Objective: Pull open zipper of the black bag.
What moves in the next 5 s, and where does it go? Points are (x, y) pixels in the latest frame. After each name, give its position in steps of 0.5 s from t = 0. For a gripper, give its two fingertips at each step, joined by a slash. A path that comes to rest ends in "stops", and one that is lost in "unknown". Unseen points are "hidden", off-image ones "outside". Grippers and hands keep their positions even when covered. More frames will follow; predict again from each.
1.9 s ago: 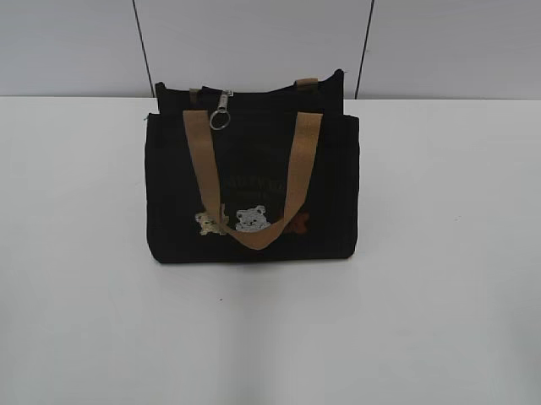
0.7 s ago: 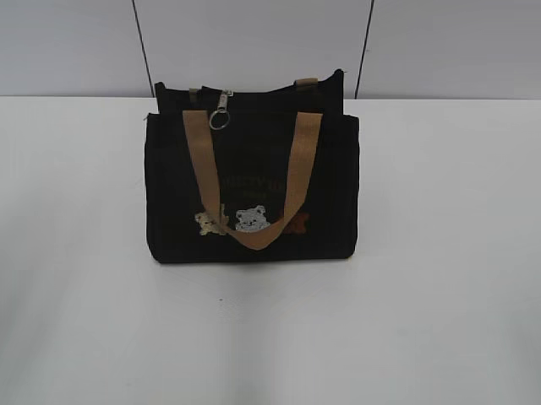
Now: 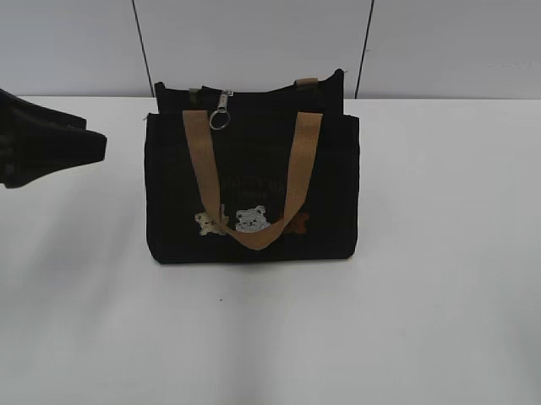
robot's left gripper: (85, 123)/(103, 138) (116, 163)/(137, 181) (160, 164)/(178, 182) (177, 188)/(179, 190) stops
robot's right gripper: outside outside outside outside outside outside (395, 206)/(420, 163) (265, 164)/(285, 134) (218, 141)/(240, 120) (209, 144)/(233, 128) (203, 135)/(227, 121)

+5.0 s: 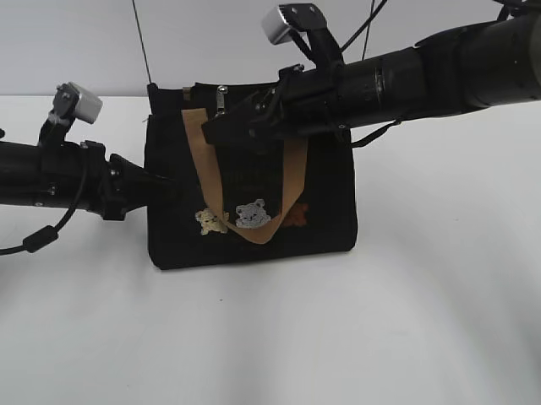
silver zipper pull with ring: (221, 106) (218, 110) (221, 109) (224, 107) (236, 96) (257, 87) (298, 89) (357, 87) (371, 89) hidden hidden
robot's left gripper: (179, 188)/(180, 189) (178, 190)/(179, 191) (178, 190)/(179, 191) (179, 189)/(180, 190) (179, 188)/(180, 189) (179, 188)/(180, 189) (180, 189)/(180, 190) (179, 190)/(179, 190) (177, 189)/(180, 191) (152, 185)/(169, 194) (94, 179)/(115, 194)
robot's right gripper: (203, 133)/(228, 119) (192, 151)/(213, 136) (200, 148)/(214, 139) (208, 141)/(220, 133) (227, 123)/(227, 123) (259, 91)/(259, 91) (310, 93)/(310, 93) (371, 92)/(371, 92) (373, 95)/(378, 94) (362, 97)/(384, 88) (375, 129)/(404, 110)

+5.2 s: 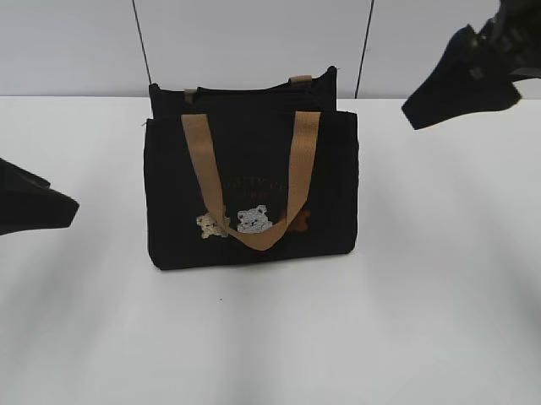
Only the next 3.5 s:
robot's left gripper: (57, 189)/(81, 207) outside outside stops
robot's right gripper: (400, 115)/(431, 94) (512, 122)/outside outside outside stops

